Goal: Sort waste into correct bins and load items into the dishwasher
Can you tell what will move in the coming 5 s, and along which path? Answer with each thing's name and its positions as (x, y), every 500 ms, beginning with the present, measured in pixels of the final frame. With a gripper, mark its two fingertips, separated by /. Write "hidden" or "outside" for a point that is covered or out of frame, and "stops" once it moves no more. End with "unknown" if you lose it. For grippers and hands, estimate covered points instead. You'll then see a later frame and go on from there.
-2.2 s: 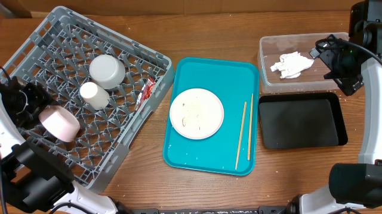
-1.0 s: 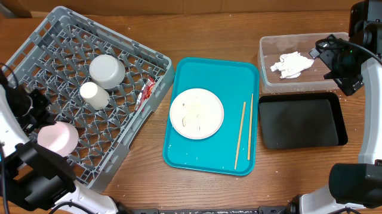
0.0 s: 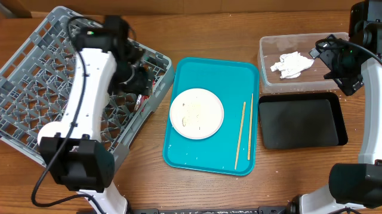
pink bowl: (58, 139) (58, 139) (58, 139) (67, 141) (81, 139) (84, 138) stops
white bowl: hidden (107, 71) (107, 71) (101, 65) (96, 61) stops
small white cup: hidden (94, 96) (94, 96) (95, 92) (95, 87) stops
red wrapper: (145, 93) (145, 93) (145, 93) (143, 82) (142, 69) (142, 66) stops
robot's left gripper: (128, 91)/(152, 94) (135, 102)/(153, 107) (142, 101)/(151, 104) (150, 87)/(152, 87) (149, 71)/(151, 71) (148, 66)/(157, 65) (143, 69)/(159, 67) (166, 77)/(187, 74) (208, 100)/(231, 108) (218, 117)/(227, 120) (218, 123)/(226, 127)

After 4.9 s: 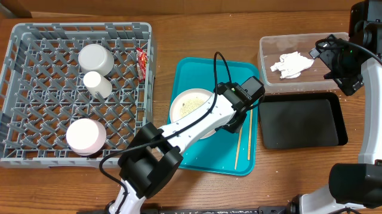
white plate with crumbs: (196, 114) (196, 114) (194, 113) (192, 113) (181, 100) (174, 92) (189, 96) (206, 101) (206, 112) (206, 115) (206, 115)
robot's left gripper: (219, 121)/(228, 126) (216, 128)/(221, 130) (218, 129)/(218, 129) (215, 127)/(215, 127) (203, 106)/(203, 106) (199, 99)/(199, 99) (211, 98)/(211, 98) (228, 111)/(228, 111) (228, 122)/(230, 123) (216, 115)/(228, 119) (176, 79)/(207, 79)
robot's right gripper: (316, 59)/(339, 84) (316, 59)/(339, 84) (316, 59)/(339, 84) (316, 59)/(339, 84) (316, 59)/(339, 84) (316, 59)/(339, 84) (316, 59)/(339, 84) (316, 59)/(339, 84) (316, 59)/(339, 84) (314, 49)/(336, 75) (284, 47)/(303, 73)

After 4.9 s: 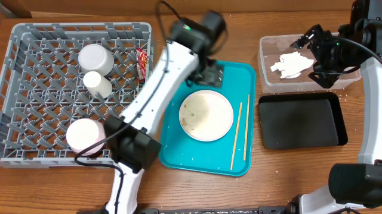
wooden chopstick: (236, 136) (236, 136) (236, 136) (236, 136) (236, 136) (236, 136) (237, 136) (236, 121) (197, 83) (146, 65) (136, 77)
robot's left gripper: (182, 83)/(214, 84) (196, 87)/(217, 86) (232, 124)/(255, 129) (232, 133)/(247, 136) (233, 140)/(245, 141) (230, 143)/(240, 144) (235, 143)/(235, 143) (243, 128)/(243, 128) (195, 85)/(195, 85) (142, 69)/(143, 69) (136, 82)/(136, 82)
robot's right gripper: (290, 47)/(308, 74) (276, 47)/(301, 67) (308, 46)/(336, 66) (353, 54)/(376, 80) stops

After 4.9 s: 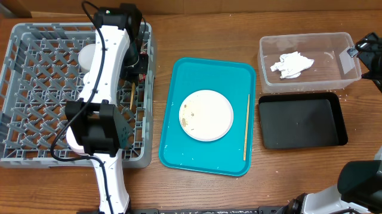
wooden chopstick: (135, 74) (143, 86) (138, 100) stops
robot's left gripper: (135, 82)/(135, 82) (134, 83)/(141, 83) (134, 83)/(142, 83) (136, 54)/(144, 53) (135, 43)/(146, 42) (136, 48)/(147, 46) (138, 48)/(147, 47) (138, 49)/(149, 48) (132, 51)/(142, 49) (135, 51)/(145, 49) (137, 51)/(147, 50)

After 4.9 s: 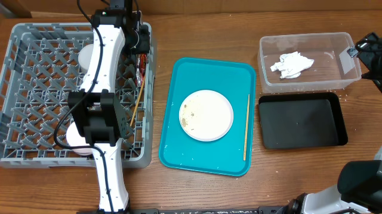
red wrapper: (141, 68) (141, 68) (141, 68) (141, 68) (141, 61) (153, 43) (213, 29) (278, 32) (283, 62) stops
robot's left gripper: (138, 51)/(148, 50) (135, 51)/(145, 49) (135, 53)/(145, 52) (140, 55)/(140, 55) (138, 45)/(138, 45) (146, 28)/(146, 28) (207, 12)/(207, 12) (270, 14)/(271, 14) (286, 36)/(297, 38) (224, 9)/(240, 8) (97, 42)/(128, 29)

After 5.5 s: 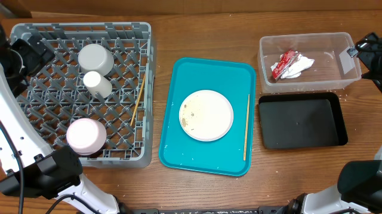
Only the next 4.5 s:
wooden chopstick: (247, 127) (247, 127) (247, 127) (247, 127) (247, 127) (247, 127) (247, 127) (245, 127) (244, 106) (184, 66)
robot's right gripper: (353, 54)/(376, 80) (328, 44)/(344, 72) (239, 71)/(266, 81) (225, 88)/(255, 92) (239, 112)/(251, 114) (241, 122)/(250, 123) (241, 128)/(250, 129) (246, 130)/(246, 130) (244, 107)/(244, 107) (184, 71)/(184, 71)

